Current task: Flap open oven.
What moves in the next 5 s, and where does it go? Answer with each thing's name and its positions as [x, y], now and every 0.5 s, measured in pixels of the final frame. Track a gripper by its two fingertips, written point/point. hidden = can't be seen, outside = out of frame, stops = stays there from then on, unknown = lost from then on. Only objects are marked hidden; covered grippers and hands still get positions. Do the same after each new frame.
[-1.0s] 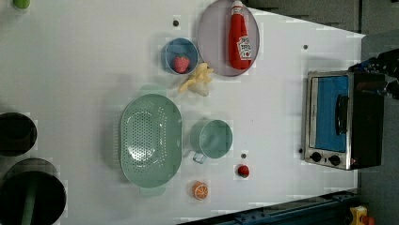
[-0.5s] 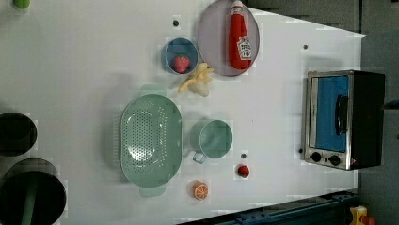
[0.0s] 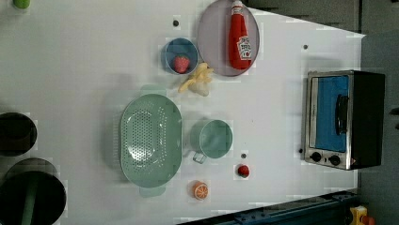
blue oven door with black handle: [331, 114] [331, 114] [331, 114] [331, 114] [331, 114] [331, 114] [330, 114] [329, 114] [327, 114] [317, 113] [299, 113]
robot gripper: [390, 112]/[395, 127] [378, 122]/[381, 127] [374, 123]/[377, 127] [376, 121]/[378, 124] [364, 119]/[366, 122] [349, 116]/[351, 119] [340, 114]/[341, 117] [334, 114]/[335, 117] [328, 114]/[330, 117] [310, 112]/[312, 115] [283, 113]/[285, 117]

